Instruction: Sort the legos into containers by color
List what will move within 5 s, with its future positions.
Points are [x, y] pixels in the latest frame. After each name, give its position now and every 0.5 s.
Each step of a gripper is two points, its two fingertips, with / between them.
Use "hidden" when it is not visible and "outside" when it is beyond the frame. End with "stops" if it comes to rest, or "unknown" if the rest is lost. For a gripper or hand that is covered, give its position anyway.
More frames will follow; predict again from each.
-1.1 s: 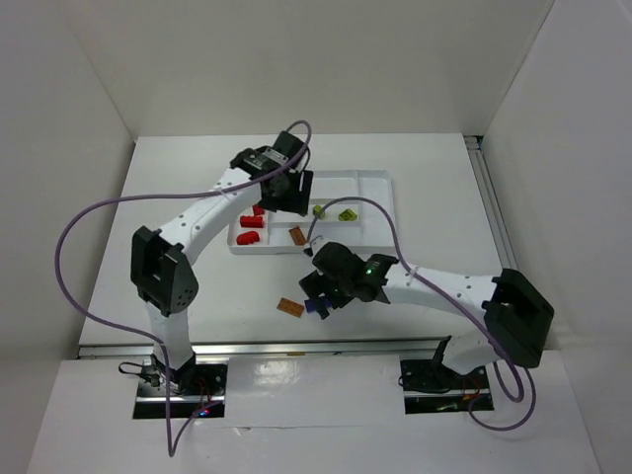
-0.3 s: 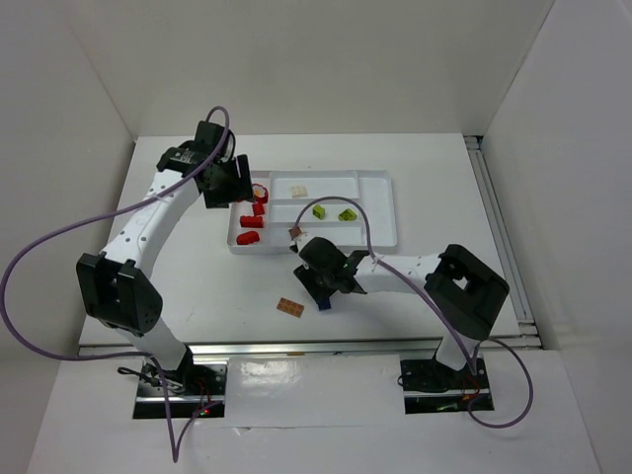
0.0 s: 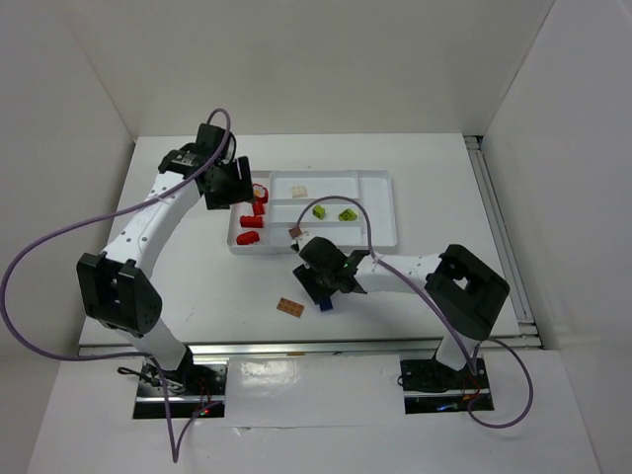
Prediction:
blue lego brick: [324, 301] [328, 306] [353, 273] [377, 221] [375, 213] [373, 210] hidden hidden hidden hidden [373, 210]
orange-brown flat lego brick: [290, 307] [290, 307] [290, 307] [290, 307] [292, 306] [296, 303] [296, 302] [295, 300] [297, 288] [304, 260] [312, 232]
left gripper: [250, 201]/[214, 208] [267, 254]/[236, 259] [291, 287]/[261, 294] [302, 300]/[274, 311] [304, 303]/[279, 316] [309, 298]/[284, 313] [310, 297]/[286, 310] [305, 297]/[287, 306] [305, 284]/[289, 292] [315, 254]/[294, 264] [324, 223]/[299, 236]
right gripper: [316, 302]/[331, 296] [320, 308]/[335, 302] [344, 276]/[361, 271] [365, 220]/[387, 220] [356, 209]/[390, 212] [354, 209]/[390, 212] [352, 214]/[388, 217] [352, 216]/[388, 219] [359, 218]/[394, 222] [374, 217]/[408, 222] [388, 215]/[422, 223]

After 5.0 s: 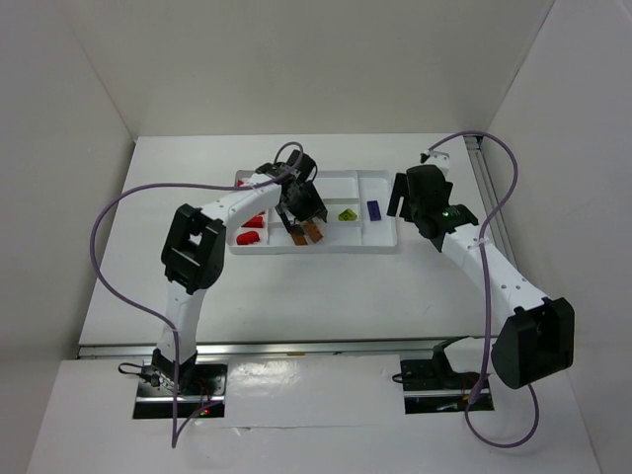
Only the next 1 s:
left gripper: [325, 221]/[299, 234] [328, 211]/[298, 224] [314, 195]/[279, 205]

